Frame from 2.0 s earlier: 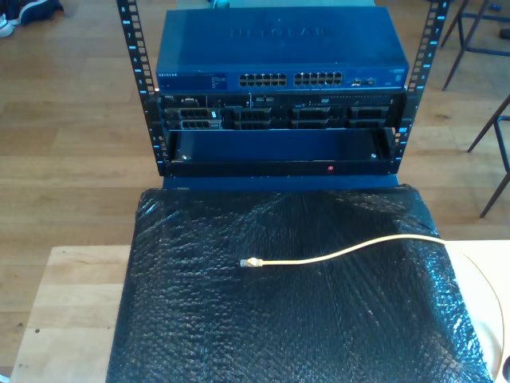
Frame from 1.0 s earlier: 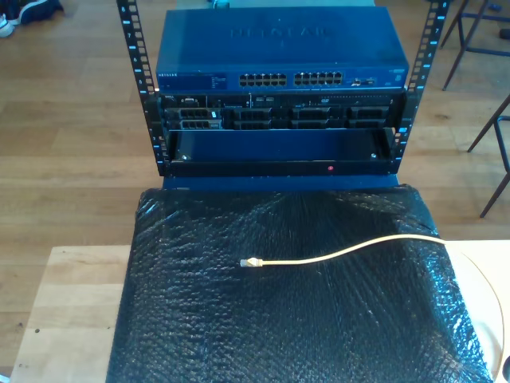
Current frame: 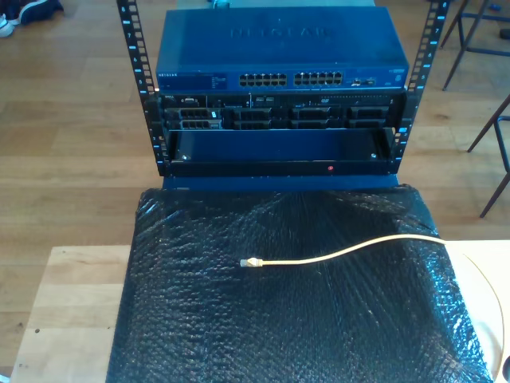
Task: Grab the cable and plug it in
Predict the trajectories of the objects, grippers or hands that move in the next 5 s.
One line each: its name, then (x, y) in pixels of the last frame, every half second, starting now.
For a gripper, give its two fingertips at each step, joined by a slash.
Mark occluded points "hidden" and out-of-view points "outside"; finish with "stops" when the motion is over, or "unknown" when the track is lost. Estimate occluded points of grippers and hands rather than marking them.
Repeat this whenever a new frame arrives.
robot's left gripper: outside outside outside outside outside outside outside (8, 359)/outside (61, 320)/(32, 377) (102, 305)/(80, 358) (109, 279)/(97, 330)
robot's right gripper: outside outside outside outside outside outside outside outside outside (478, 252)/(466, 203) (392, 235)/(383, 189)

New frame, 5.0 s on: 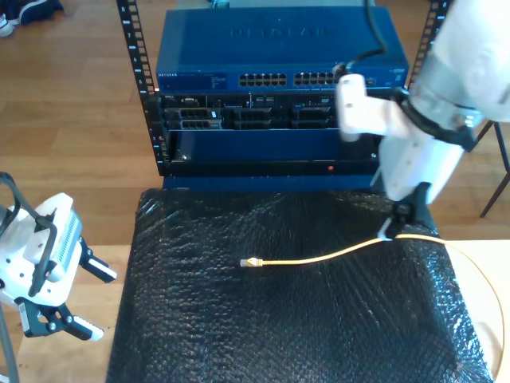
robot's right gripper: (392, 235)/(383, 189) (335, 222)/(330, 177) (329, 220)/(326, 176) (363, 197)/(361, 151) (391, 159)/(386, 113) (416, 155)/(406, 109) (414, 160)/(404, 114) (375, 165)/(367, 118) (316, 189)/(312, 143) (297, 223)/(294, 180) (286, 258)/(282, 216)

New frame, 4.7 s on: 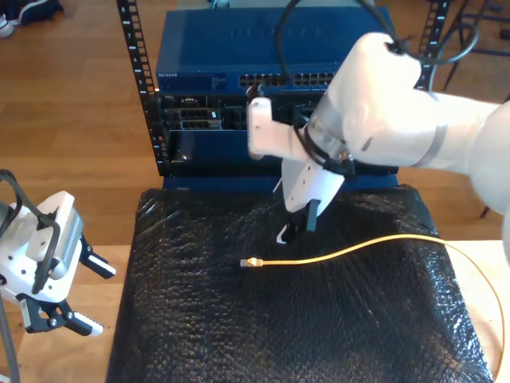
robot's right gripper: (288, 240)/(284, 197) (282, 271)/(278, 228) (266, 284)/(262, 242) (267, 282)/(266, 240) (272, 286)/(272, 246) (269, 280)/(270, 246) (267, 275)/(267, 251) (265, 273)/(265, 253) (265, 275)/(265, 256) (264, 271)/(264, 257) (264, 270)/(264, 259)

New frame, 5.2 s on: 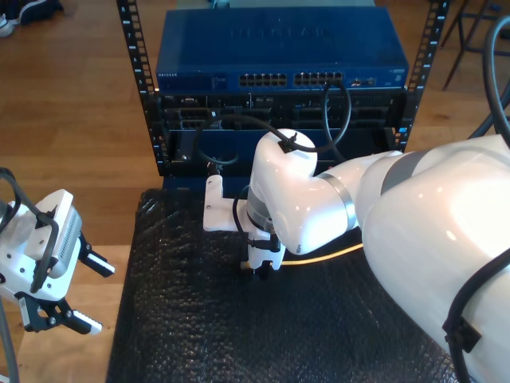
yellow ethernet cable: (398, 237) (398, 236) (399, 235) (407, 232) (411, 230) (408, 231) (413, 238) (411, 237) (393, 224) (383, 217) (381, 213)
robot's left gripper: (108, 274)/(96, 324) (108, 274)/(96, 324) (109, 275)/(96, 325) (127, 270)/(114, 321) (152, 223)/(143, 275) (221, 181)/(213, 232) (225, 199)/(220, 253) (220, 186)/(215, 233) (256, 183)/(249, 231) (253, 160)/(248, 209) (258, 137)/(255, 185)
robot's right gripper: (265, 270)/(265, 261) (264, 268)/(264, 262) (264, 260)/(264, 254) (285, 255)/(285, 248) (297, 244)/(297, 236) (293, 232)/(293, 224) (305, 251)/(305, 243) (303, 241)/(303, 233) (283, 214)/(283, 206) (271, 198)/(272, 190) (275, 182)/(276, 175)

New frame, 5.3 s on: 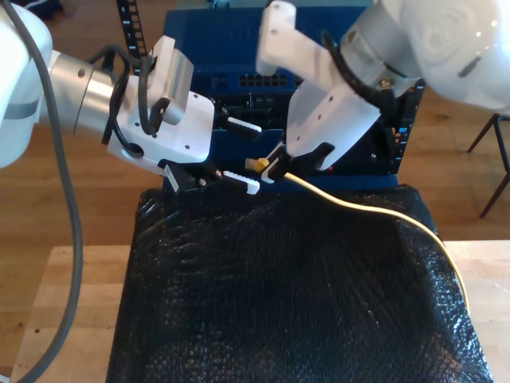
robot's left gripper: (258, 138)/(255, 186) (258, 139)/(255, 187) (259, 141)/(255, 186) (269, 139)/(266, 175) (269, 140)/(267, 173) (250, 137)/(250, 164) (252, 141)/(251, 167) (253, 143)/(252, 166) (254, 147)/(254, 167) stops
robot's right gripper: (272, 176)/(273, 169) (282, 172)/(282, 165) (279, 161)/(280, 153) (280, 163)/(281, 155) (281, 161)/(282, 154) (284, 161)/(285, 154) (281, 161)/(282, 153) (280, 162)/(281, 155) (279, 164)/(280, 156) stops

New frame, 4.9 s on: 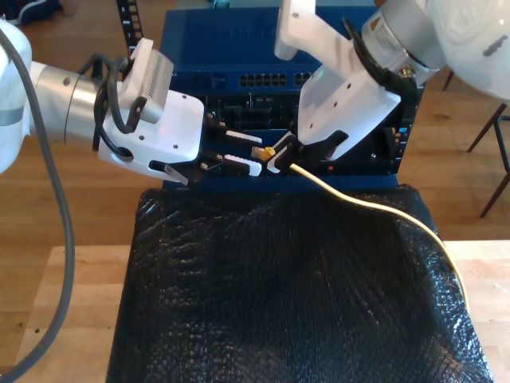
robot's left gripper: (256, 150)/(255, 168) (257, 153)/(256, 166) (258, 155)/(258, 165) (261, 160)/(260, 167) (264, 167)/(263, 174) (263, 167)/(263, 174) (261, 165)/(261, 170) (264, 152)/(264, 157) (254, 151)/(255, 156) (246, 149)/(246, 153) (243, 140)/(243, 144)
robot's right gripper: (279, 167)/(280, 160) (278, 166)/(278, 159) (277, 166)/(278, 159) (277, 166)/(278, 159) (278, 166)/(278, 158) (282, 169)/(284, 151) (282, 174)/(284, 148) (283, 175)/(285, 146) (293, 166)/(294, 125) (303, 179)/(293, 116) (305, 178)/(291, 113)

